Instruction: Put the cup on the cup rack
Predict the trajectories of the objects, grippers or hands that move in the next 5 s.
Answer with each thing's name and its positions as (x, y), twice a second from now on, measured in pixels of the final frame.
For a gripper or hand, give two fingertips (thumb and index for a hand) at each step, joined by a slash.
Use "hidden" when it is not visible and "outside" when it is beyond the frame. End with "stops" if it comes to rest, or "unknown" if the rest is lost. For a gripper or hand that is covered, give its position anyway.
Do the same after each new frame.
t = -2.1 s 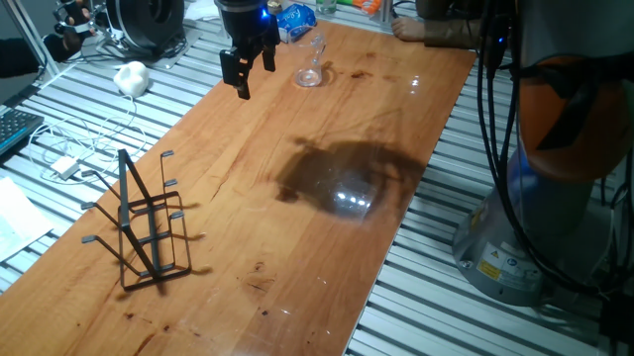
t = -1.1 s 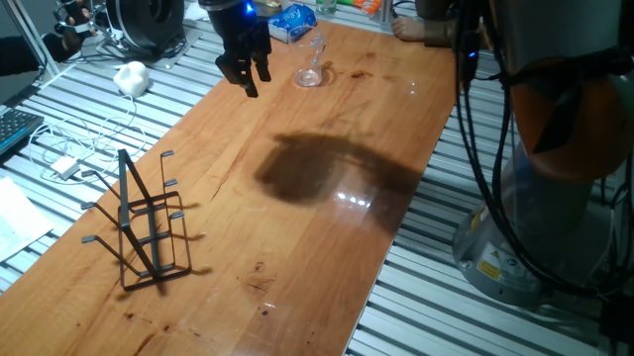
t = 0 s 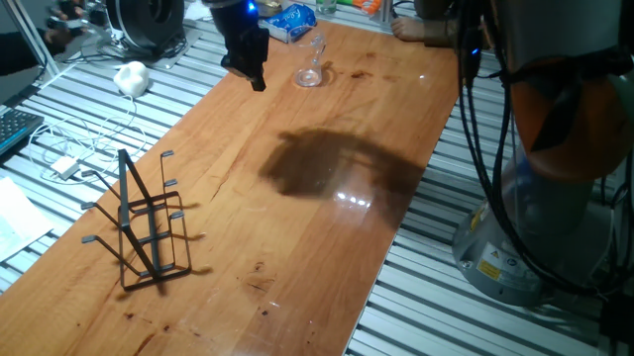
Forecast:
clear plastic cup with handle: (308, 60) (308, 60) (308, 60) (308, 60) (307, 61) (314, 71) (345, 89) (359, 97) (381, 103) stops
human hand on the left: outside outside (348, 23)/(341, 24) (313, 28)/(316, 43) (320, 41)/(320, 54) (332, 54)/(329, 65) (364, 73)/(360, 82) (380, 79)/(374, 89) (400, 80)/(392, 87) (390, 79)/(380, 85) (397, 73)/(388, 79)
gripper: (260, 88)/(260, 88) (259, 88)/(259, 88) (259, 88)/(260, 87) (266, 89)/(273, 80) (276, 68)/(281, 60) (284, 57)/(288, 50) (296, 48)/(297, 45) (306, 38)/(306, 38) stops

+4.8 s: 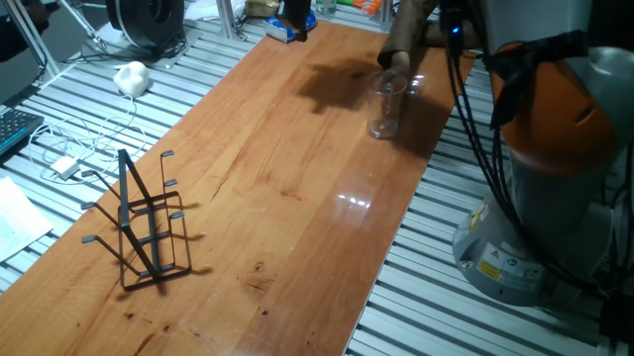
clear plastic cup with handle: (385, 104) (383, 100) (370, 99) (327, 80) (305, 59) (299, 52) (308, 75) (329, 93) (350, 93) (369, 73) (329, 60)
human hand on the left: (399, 76)/(391, 82) (394, 68)/(384, 74) (368, 73)/(361, 81) (337, 61)/(336, 71) (321, 43)/(319, 51) (312, 34)/(310, 43) (323, 54)/(320, 65) (342, 68)/(337, 78) (357, 69)/(349, 77) (370, 51)/(362, 58) (338, 35)/(334, 44)
gripper: (303, 39)/(303, 39) (318, 50)/(320, 48) (340, 59)/(341, 56) (335, 51)/(336, 49) (325, 35)/(326, 33) (309, 29)/(310, 27) (299, 33)/(304, 28) (302, 45)/(304, 43) (311, 64)/(315, 61) (330, 75)/(337, 67) (330, 63)/(336, 56)

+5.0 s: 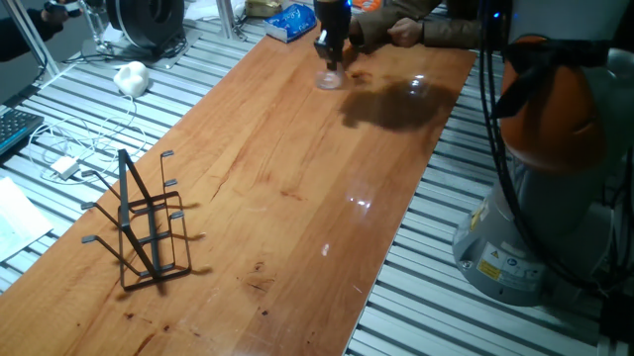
clear plastic cup with handle: (329, 60) (299, 45) (289, 40) (288, 34) (346, 35) (395, 47) (409, 53) (350, 59) (355, 56) stops
human hand on the left: (338, 35)/(334, 44) (319, 29)/(315, 37) (314, 14)/(308, 23) (302, 10)/(297, 18) (334, 22)/(330, 36) (376, 32)/(364, 45) (393, 43)/(379, 52) (364, 60)/(349, 64) (359, 53)/(348, 55) (355, 48)/(346, 48) (353, 47)/(343, 46)
human hand on the right: (394, 26)/(388, 32) (393, 26)/(387, 32) (393, 25)/(387, 31) (393, 25)/(387, 31) (402, 32)/(405, 52) (414, 38)/(412, 61) (421, 41)/(413, 61) (419, 40)/(412, 57) (420, 43)/(413, 58) stops
gripper: (332, 67)/(337, 60) (323, 48)/(328, 42) (312, 32)/(316, 26) (293, 44)/(299, 37) (294, 61)/(301, 55) (295, 51)/(301, 45) (293, 59)/(301, 50) (298, 66)/(304, 60) (309, 59)/(315, 52) (321, 60)/(327, 53) (319, 61)/(324, 54)

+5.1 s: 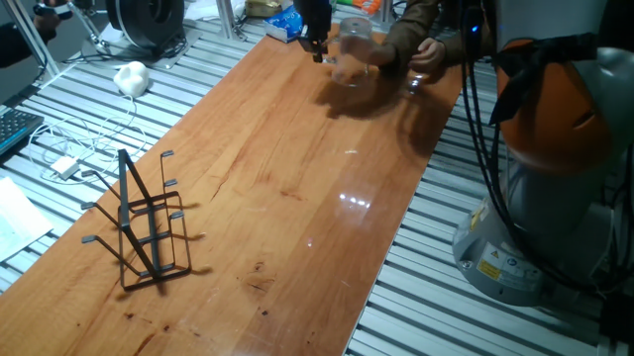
clear plastic cup with handle: (352, 51) (346, 47) (345, 51) (333, 61) (318, 73) (314, 75) (315, 75) (310, 75) (288, 75) (265, 82) (262, 82)
human hand on the left: (352, 45)/(342, 45) (349, 45)/(338, 42) (352, 48)/(340, 44) (348, 38)/(345, 30) (394, 43)/(383, 52) (413, 20)/(402, 29) (417, 32)/(411, 40) (420, 32)/(412, 39) (415, 28)/(408, 34) outside outside
human hand on the right: (419, 47)/(412, 58) (418, 48)/(411, 58) (418, 48)/(411, 58) (415, 47)/(408, 58) (415, 48)/(408, 57) (411, 24)/(403, 35) (415, 33)/(411, 49) (370, 60)/(369, 81) (341, 63)/(345, 81) (381, 39)/(375, 49) outside
gripper: (319, 61)/(324, 54) (319, 58)/(322, 51) (318, 58)/(320, 54) (310, 58)/(313, 54) (295, 61)/(299, 57) (290, 66)/(295, 63) (290, 66)/(296, 62) (290, 66)/(295, 63) (273, 63)/(279, 59) (249, 65)/(257, 62) (237, 69)/(245, 65)

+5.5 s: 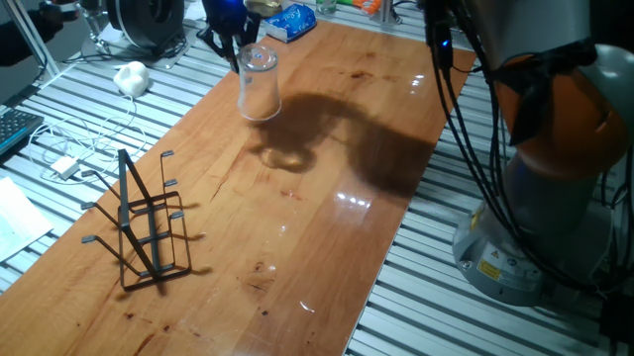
clear plastic cup with handle: (259, 82) (244, 84) (224, 96) (220, 101) (223, 100) (213, 100) (190, 107) (175, 119) (172, 127) (173, 136) (175, 139)
gripper: (237, 69)/(245, 66) (225, 69)/(233, 66) (203, 82)/(212, 79) (202, 86)/(210, 83) (202, 86)/(210, 83) (194, 86)/(203, 83) (171, 92)/(180, 90) (158, 102)/(168, 99) (157, 109)/(167, 107) (161, 117)/(171, 115) (162, 119)/(172, 117)

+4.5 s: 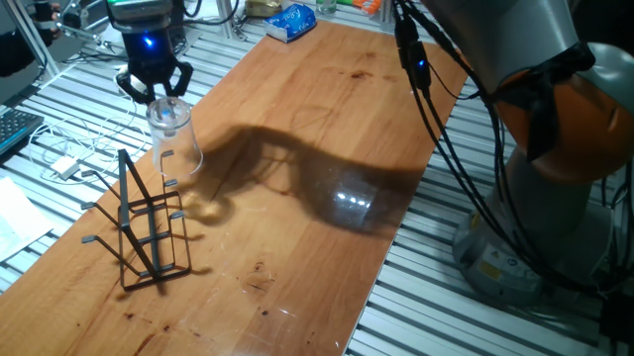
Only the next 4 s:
clear plastic cup with handle: (173, 136) (175, 139) (177, 136) (179, 149) (180, 161) (181, 169) (183, 175) stops
gripper: (161, 117)/(171, 115) (162, 119)/(172, 117) (163, 120)/(172, 116) (162, 123)/(171, 121) (164, 139)/(174, 137) (166, 144)/(175, 142) (166, 145)/(176, 143) (161, 138)/(175, 134) (168, 108)/(174, 105)

